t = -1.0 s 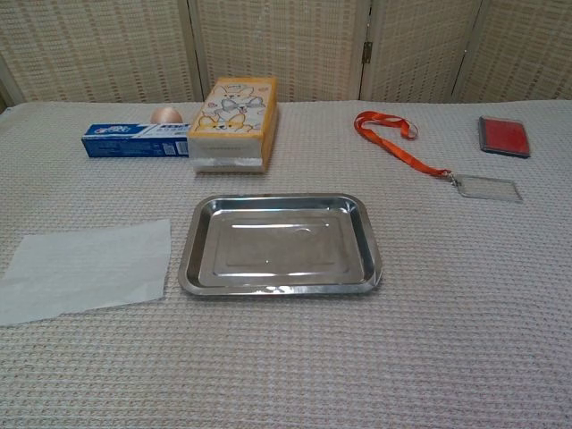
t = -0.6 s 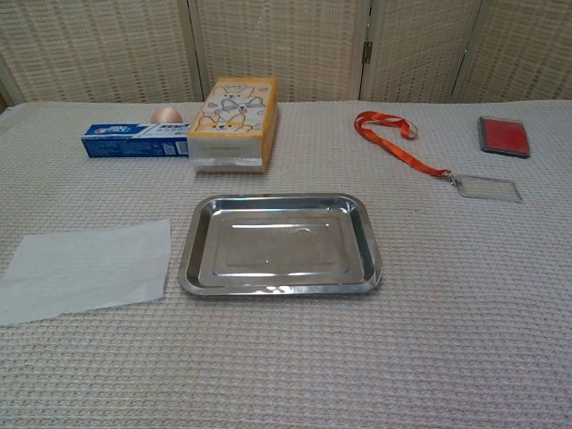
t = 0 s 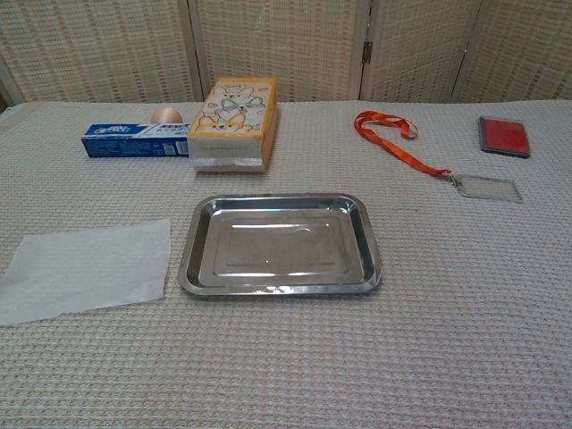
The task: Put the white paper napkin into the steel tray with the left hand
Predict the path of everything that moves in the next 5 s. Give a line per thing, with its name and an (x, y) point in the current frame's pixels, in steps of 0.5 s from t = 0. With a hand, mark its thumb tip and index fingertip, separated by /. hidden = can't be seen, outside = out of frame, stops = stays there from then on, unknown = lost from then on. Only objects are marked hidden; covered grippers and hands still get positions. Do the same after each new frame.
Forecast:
white paper napkin: (86, 270) (86, 270) (86, 270) (87, 268) (90, 262) (100, 245) (112, 217) (112, 159) (161, 202) (220, 217) (234, 221)
left robot hand: outside (0, 308)/(41, 240) (38, 335)/(72, 279) (59, 323)/(81, 280) (59, 295)/(73, 275) (57, 258)/(67, 253) (69, 224)/(79, 217) (62, 167)/(73, 154) (118, 210)/(129, 198) (185, 239)/(198, 228) (210, 250)/(229, 238)

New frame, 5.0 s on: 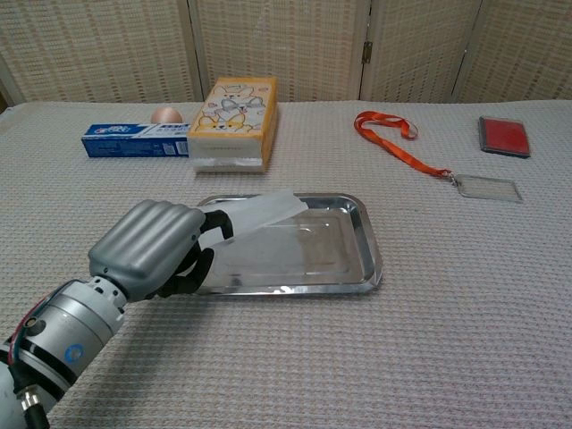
white paper napkin: (234, 221) (259, 242) (264, 238) (263, 241) (263, 242) (263, 243) (270, 244) (281, 243) stops
left robot hand: (210, 250)/(229, 238) (238, 273)/(258, 263) (245, 268)/(272, 236) (238, 277)/(276, 206) (212, 286)/(254, 213) (163, 281)/(205, 243) (167, 296)/(208, 267) (179, 302)/(221, 267) (186, 298)/(229, 258) (142, 254)/(186, 197) outside

